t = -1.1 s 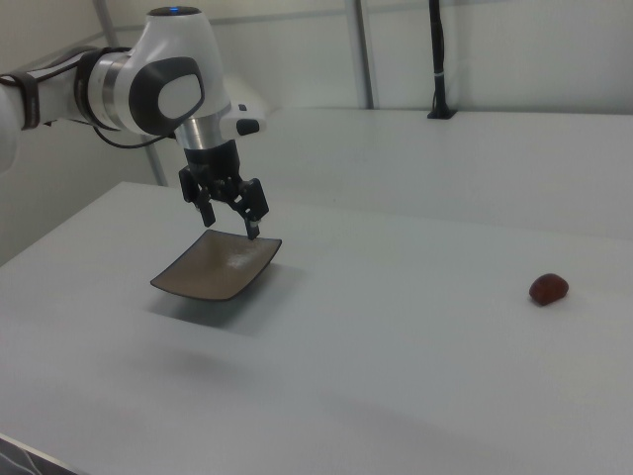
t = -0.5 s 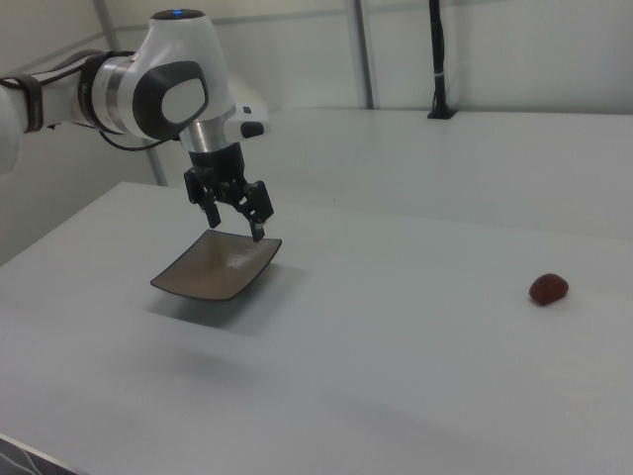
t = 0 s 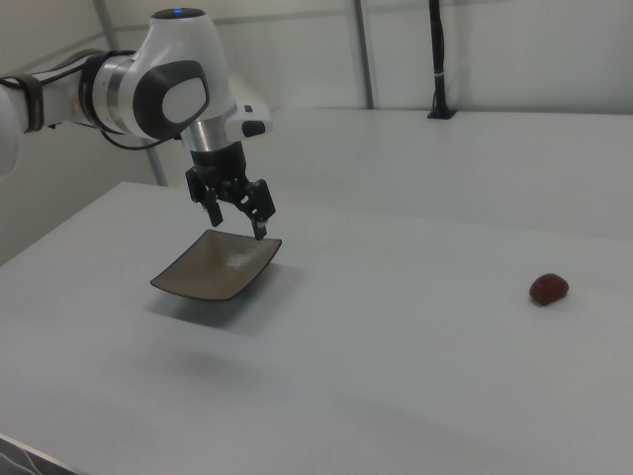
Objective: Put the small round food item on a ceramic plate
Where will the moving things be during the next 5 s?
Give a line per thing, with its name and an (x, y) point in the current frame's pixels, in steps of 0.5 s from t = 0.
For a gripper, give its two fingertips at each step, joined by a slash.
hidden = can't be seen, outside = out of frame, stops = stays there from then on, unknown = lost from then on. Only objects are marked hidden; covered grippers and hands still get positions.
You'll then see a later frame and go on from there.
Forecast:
small round reddish-brown food item: (549, 289) (549, 289) (549, 289) (549, 289) (549, 289) (549, 289) (549, 289) (549, 288) (548, 276) (546, 265) (483, 251)
gripper: (261, 236)/(221, 225) (288, 218)/(249, 206) (365, 228)/(326, 214) (430, 238)/(394, 220) (490, 240)/(454, 219) (535, 264)/(499, 239) (554, 296)/(519, 269) (561, 307)/(531, 283) (553, 294)/(547, 289) (556, 277)/(552, 275) (494, 251)/(490, 248)

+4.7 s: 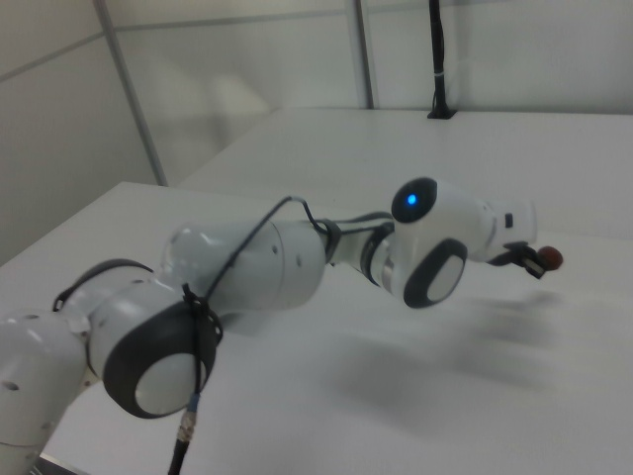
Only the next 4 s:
small round reddish-brown food item: (546, 260) (434, 243) (334, 231) (282, 239) (229, 248) (211, 258) (210, 270) (210, 279) (210, 279)
gripper: (545, 266)/(541, 263) (442, 237)/(439, 234) (329, 236)/(326, 234) (252, 242)/(249, 241) (228, 258)/(216, 255) (236, 261)/(201, 251) (236, 260)/(200, 250) (218, 258)/(179, 251) (228, 230)/(188, 221)

